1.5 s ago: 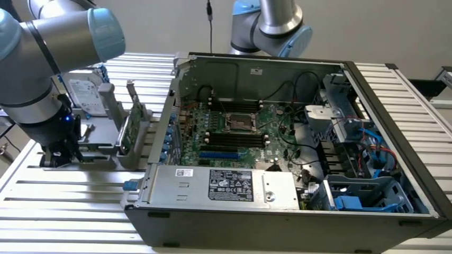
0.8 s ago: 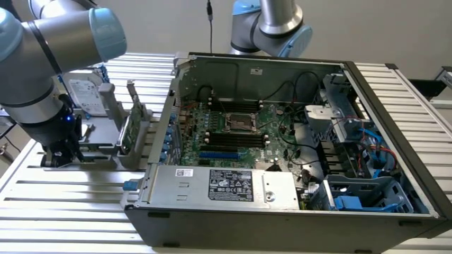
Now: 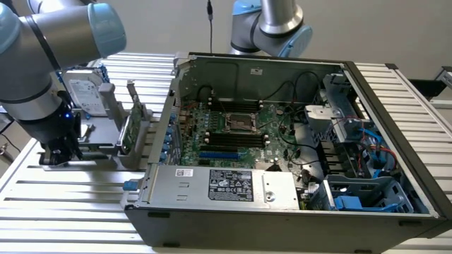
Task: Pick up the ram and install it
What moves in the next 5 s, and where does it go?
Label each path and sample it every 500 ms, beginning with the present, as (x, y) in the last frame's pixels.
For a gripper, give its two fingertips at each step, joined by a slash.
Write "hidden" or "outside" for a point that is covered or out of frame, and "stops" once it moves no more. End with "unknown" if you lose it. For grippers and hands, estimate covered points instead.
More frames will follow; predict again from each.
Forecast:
green RAM stick: (76, 157) (73, 153) (71, 148) (68, 144) (70, 137) (72, 129) (74, 122) (80, 118) (89, 115) (98, 112) (107, 109)
gripper: (76, 158)/(76, 160) (74, 155)/(74, 157) (71, 150)/(70, 151) (68, 143)/(67, 144) (70, 136)/(69, 137) (72, 128)/(71, 129) (74, 120)/(73, 121) (77, 113)/(76, 114) (85, 110)/(85, 112) (97, 109)/(97, 111) (109, 107)/(108, 108)

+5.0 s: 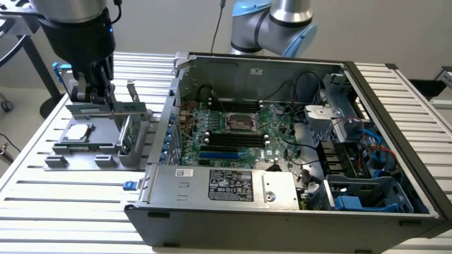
green RAM stick: (107, 109) (117, 104) (128, 98) (141, 97) (155, 97) (168, 98) (181, 99) (193, 99) (206, 100) (219, 100) (221, 98)
gripper: (109, 107)/(108, 108) (117, 97)/(117, 98) (130, 94)/(129, 96) (143, 94)/(143, 96) (157, 95)/(156, 97) (170, 96)/(170, 98) (183, 97)/(183, 99) (196, 98)/(196, 100) (209, 100)/(210, 102) (221, 99)/(221, 100) (224, 93)/(224, 95)

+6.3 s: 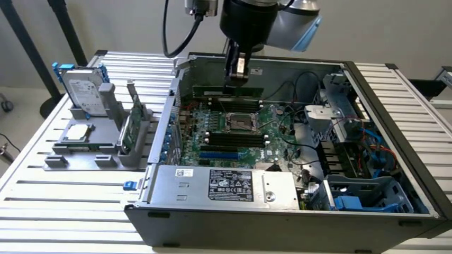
green RAM stick: (227, 92) (228, 92) (230, 91) (230, 89) (231, 87) (232, 87) (234, 88) (234, 91) (235, 95) (235, 98) (235, 102)
gripper: (229, 91)/(229, 93) (230, 92)/(230, 93) (230, 92)/(230, 93) (231, 89)/(231, 91) (231, 87)/(231, 88) (232, 86)/(232, 87) (234, 88)/(234, 89) (235, 91)/(235, 92) (236, 94)/(236, 95) (236, 97)/(236, 98) (236, 101)/(236, 102)

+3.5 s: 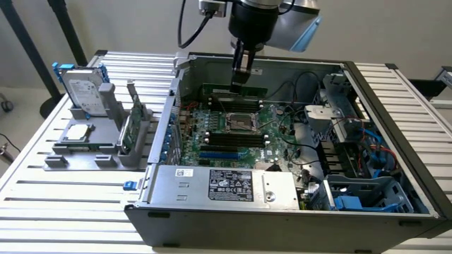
green RAM stick: (234, 91) (235, 95) (235, 98) (235, 102) (236, 106) (236, 108) (237, 110) (237, 112) (237, 114) (237, 116) (237, 118)
gripper: (235, 91)/(235, 92) (236, 94)/(236, 95) (236, 97)/(236, 98) (236, 101)/(236, 102) (236, 106)/(236, 107) (236, 111)/(236, 112) (237, 114)/(237, 115) stops

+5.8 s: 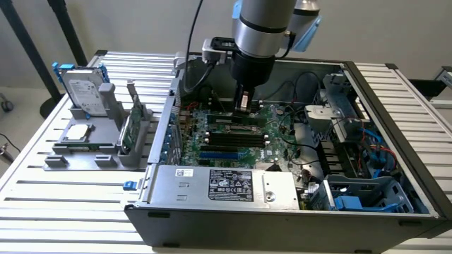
green RAM stick: (237, 121) (237, 122) (237, 123) (238, 125) (238, 126) (238, 128) (238, 130) (238, 131) stops
gripper: (237, 121)/(236, 123) (238, 124)/(238, 125) (239, 125)/(239, 127) (239, 126)/(239, 127) (239, 126)/(239, 128) (238, 128)/(238, 129) (238, 129)/(238, 131) (238, 131)/(238, 132) (238, 133)/(238, 134) stops

